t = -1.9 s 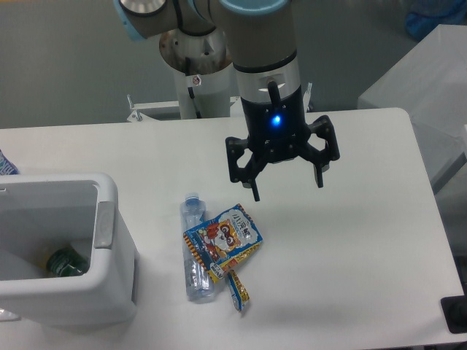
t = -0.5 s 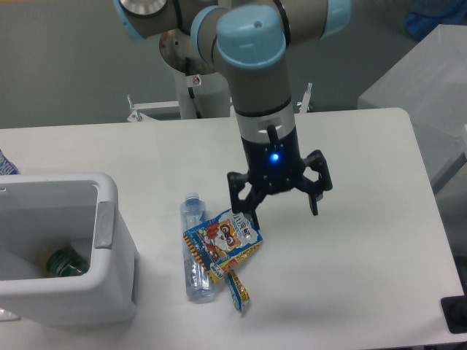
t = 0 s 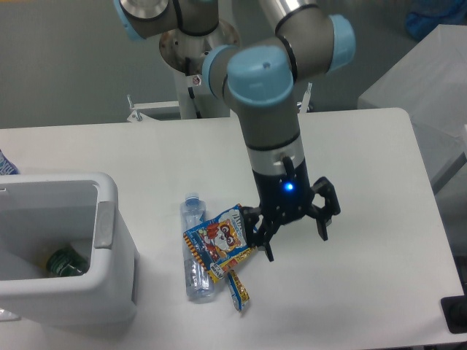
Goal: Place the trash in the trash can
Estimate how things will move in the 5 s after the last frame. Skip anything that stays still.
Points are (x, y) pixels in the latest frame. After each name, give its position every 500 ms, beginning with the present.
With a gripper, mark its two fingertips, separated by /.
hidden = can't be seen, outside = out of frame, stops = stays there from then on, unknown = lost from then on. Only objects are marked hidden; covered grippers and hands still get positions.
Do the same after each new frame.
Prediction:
gripper: (323, 239)/(273, 259) (313, 251)/(263, 256) (297, 243)/(263, 223) (278, 228)/(255, 201) (258, 220)/(236, 194) (245, 226)/(220, 202) (245, 234)/(221, 209) (243, 235)/(219, 210) (243, 237)/(219, 212) (242, 236)/(220, 214) (239, 233)/(224, 218)

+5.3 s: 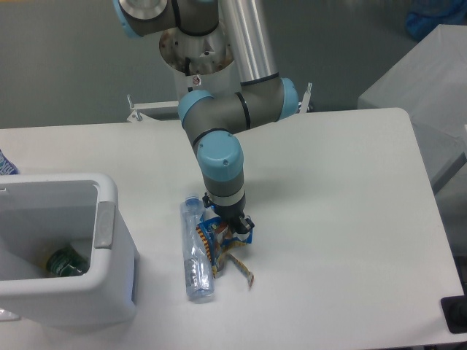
colorful snack wrapper: (224, 241) (233, 243) (246, 242) (247, 252) (197, 230) (110, 194) (35, 205) (15, 216) (17, 228) (26, 245) (51, 261)
gripper: (236, 231)/(228, 223) (242, 231)/(238, 228) (257, 229)/(254, 227) (251, 247)/(246, 246) (201, 218)/(194, 216) (94, 171)/(86, 168) (38, 190)/(31, 186) (16, 206)/(10, 202) (27, 221)/(15, 212) (37, 225)/(11, 205) (40, 214)/outside

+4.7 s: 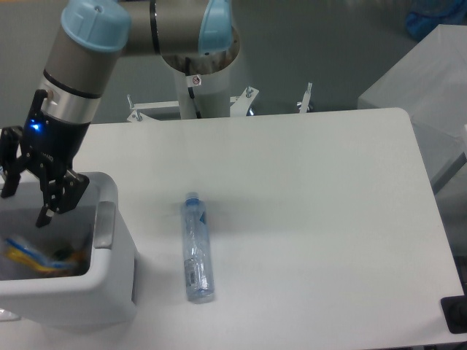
colorful snack wrapper: (42, 260) (57, 263) (69, 265) stops
gripper: (40, 224)/(6, 198) (61, 208)/(12, 177) (206, 232)/(150, 219) (243, 260)/(196, 258) (248, 280)/(204, 280) (236, 286)/(194, 287) (224, 287)/(183, 286) (220, 288)/(180, 288) (218, 290)/(181, 289) (216, 291)/(188, 290) (214, 290)/(189, 290)

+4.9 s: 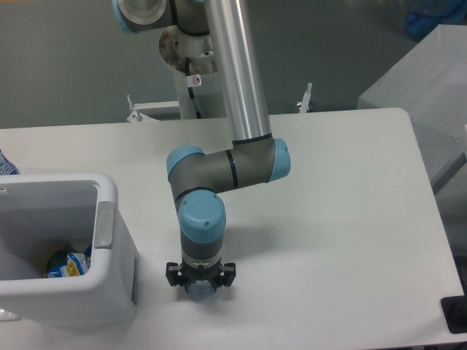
clear plastic bottle: (199, 249) (200, 249) (210, 254) (243, 265) (253, 250) (213, 229) (96, 218) (49, 227) (27, 238) (31, 251) (34, 263)
gripper: (214, 290)/(189, 290) (213, 290)/(190, 289) (225, 296)/(201, 296) (259, 313)/(232, 315) (294, 299)/(260, 306) (254, 268)/(212, 273) (97, 264)/(51, 261) (32, 280)/outside (5, 294)/outside (8, 301)/outside (37, 285)/outside

